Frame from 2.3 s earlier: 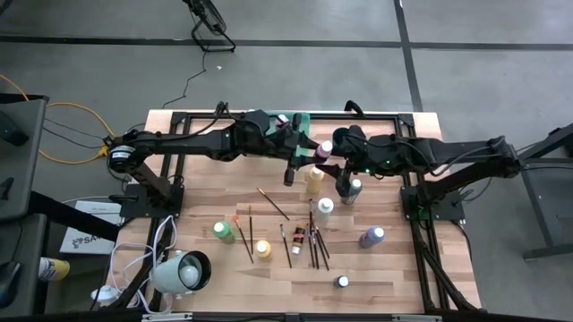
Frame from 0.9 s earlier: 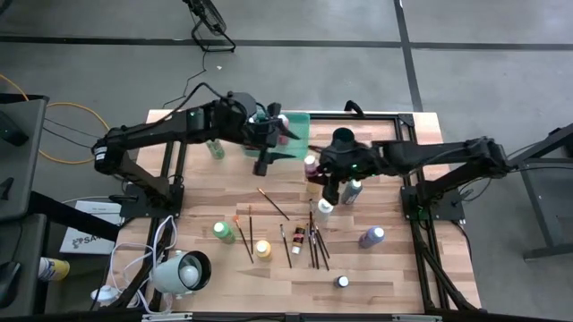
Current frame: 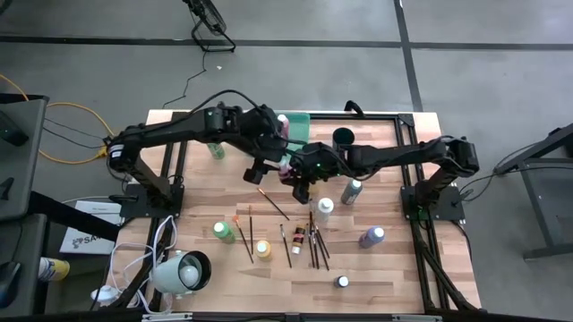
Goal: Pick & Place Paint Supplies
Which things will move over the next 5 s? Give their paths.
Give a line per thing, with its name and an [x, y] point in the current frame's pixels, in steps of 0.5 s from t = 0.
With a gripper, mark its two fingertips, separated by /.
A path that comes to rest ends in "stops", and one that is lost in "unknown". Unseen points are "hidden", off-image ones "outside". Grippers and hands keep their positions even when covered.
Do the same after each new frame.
small purple paint bottle: [286, 168] [286, 168] [286, 168] [272, 137] [263, 117] hidden hidden hidden hidden [261, 118] [261, 118]
robot's left gripper: [286, 156]/[280, 169] [285, 160]/[282, 168] [285, 160]/[282, 167] [271, 129]/[271, 136] [262, 109]/[264, 115] [263, 111]/[265, 116] [261, 110]/[263, 115] [259, 113]/[261, 118] [258, 111]/[261, 119] [257, 104]/[260, 112] [260, 113]/[262, 123]
robot's right gripper: [282, 182]/[284, 176] [283, 180]/[285, 175] [286, 180]/[290, 171] [310, 166]/[316, 153] [323, 155]/[330, 141] [323, 153]/[331, 139] [323, 149]/[332, 137] [323, 149]/[332, 137] [323, 150]/[331, 137] [323, 152]/[331, 139] [324, 156]/[332, 142]

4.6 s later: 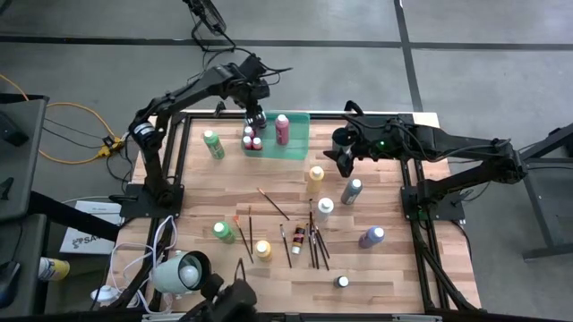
robot's left gripper: [256, 104]/[260, 112] [262, 117]/[263, 127] [267, 135]/[267, 146] [265, 140]/[264, 151] stops
robot's right gripper: [324, 153]/[332, 140] [325, 157]/[332, 144] [335, 194]/[336, 181] [348, 238]/[354, 225] [354, 284]/[364, 273] [349, 301]/[359, 289] [337, 296]/[346, 283] [339, 295]/[347, 282] [332, 284]/[339, 274] [331, 281]/[335, 274] [328, 281]/[331, 276]

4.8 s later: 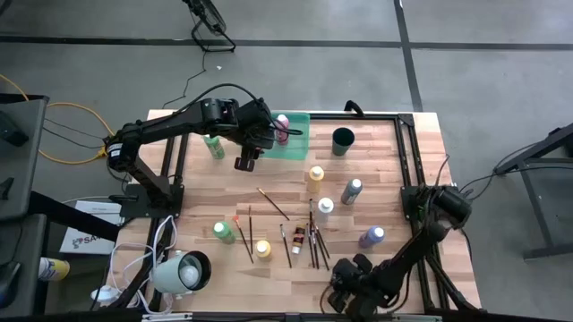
small dark blue paint bottle: hidden [321, 233] [314, 200] [306, 172] [304, 165] [304, 165] [304, 165] [304, 164] [298, 166] [291, 167] [283, 167]
robot's left gripper: [266, 140]/[264, 151] [274, 150]/[270, 161] [301, 154]/[295, 165] [303, 150]/[299, 162] [310, 145]/[307, 157] [312, 148]/[309, 159] [316, 153]/[313, 163] [313, 156]/[311, 163] [298, 156]/[295, 164] [287, 162]/[284, 169] [281, 162]/[278, 169]
robot's right gripper: [330, 281]/[333, 276] [315, 255]/[317, 249] [306, 212]/[307, 206] [293, 179]/[295, 173] [292, 172]/[294, 166] [292, 171]/[293, 165] [292, 172]/[293, 166] [294, 173]/[296, 167] [295, 175]/[297, 170] [295, 178]/[297, 172] [296, 181]/[298, 173]

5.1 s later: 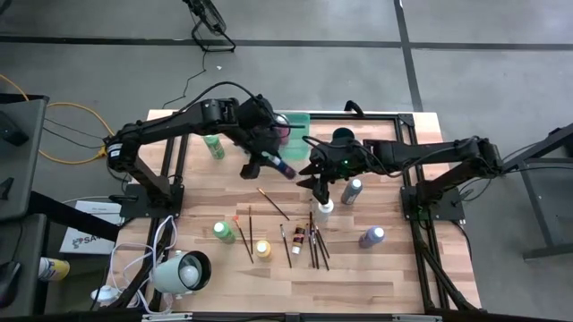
small dark blue paint bottle: [282, 167] [269, 136] [261, 124] hidden hidden hidden hidden hidden [260, 126] stops
robot's left gripper: [279, 159]/[277, 166] [264, 127]/[265, 134] [257, 119]/[258, 125] [259, 121]/[259, 126] [260, 123]/[260, 129] [259, 121]/[259, 127] [259, 121]/[259, 127] [258, 116]/[258, 128] [256, 100]/[258, 114] [255, 99]/[256, 116] [251, 110]/[250, 128]
robot's right gripper: [297, 184]/[299, 175] [306, 182]/[308, 171] [309, 179]/[311, 168] [311, 180]/[313, 169] [311, 180]/[313, 169] [311, 180]/[313, 168] [311, 180]/[313, 168] [311, 180]/[313, 169] [308, 187]/[308, 174] [302, 210]/[298, 199] [302, 239]/[295, 231]

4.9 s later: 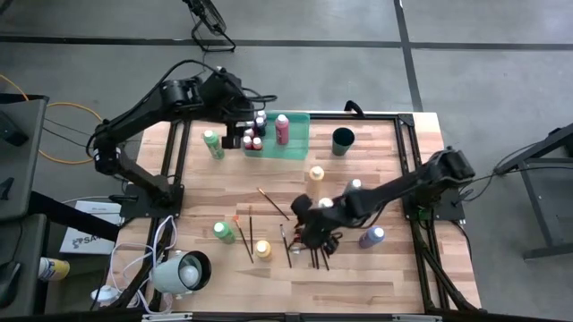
small brown paint bottle: [298, 240] [298, 241] [297, 240] [291, 224] [284, 188] [281, 160] [278, 158] [277, 157] [273, 148] [267, 130] [261, 126]
robot's left gripper: [251, 108]/[251, 125] [249, 114]/[248, 132] [248, 116]/[246, 133] [248, 116]/[247, 134] [266, 133]/[260, 150] [272, 143]/[266, 160] [274, 144]/[269, 160] [272, 149]/[269, 157] [268, 138]/[266, 146] [263, 122]/[263, 129] [259, 121]/[258, 127]
robot's right gripper: [302, 237]/[295, 228] [304, 242]/[297, 234] [302, 241]/[296, 234] [296, 232]/[294, 225] [285, 185]/[287, 178] [279, 162]/[281, 155] [278, 163]/[280, 156] [278, 163]/[280, 157] [288, 167]/[293, 152] [305, 163]/[311, 147] [309, 169]/[315, 152]

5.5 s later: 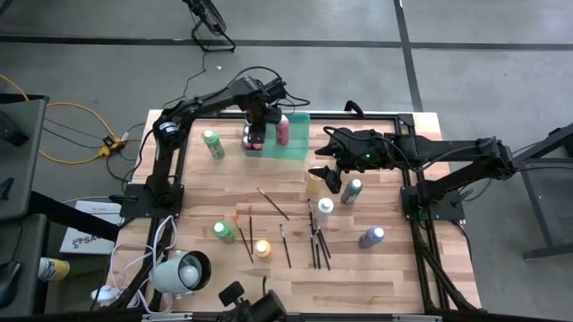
robot's left gripper: [259, 126]/[259, 131] [258, 128]/[258, 133] [257, 128]/[257, 137] [256, 122]/[255, 132] [264, 104]/[263, 116] [270, 102]/[269, 116] [267, 117]/[265, 131] [258, 129]/[258, 144] [239, 140]/[240, 155] stops
robot's right gripper: [309, 170]/[315, 153] [309, 170]/[315, 153] [309, 170]/[315, 153] [309, 170]/[316, 154] [339, 168]/[349, 156] [353, 177]/[367, 169] [349, 188]/[365, 180] [350, 188]/[363, 180] [348, 189]/[359, 183] [351, 191]/[362, 185] [348, 185]/[359, 180]

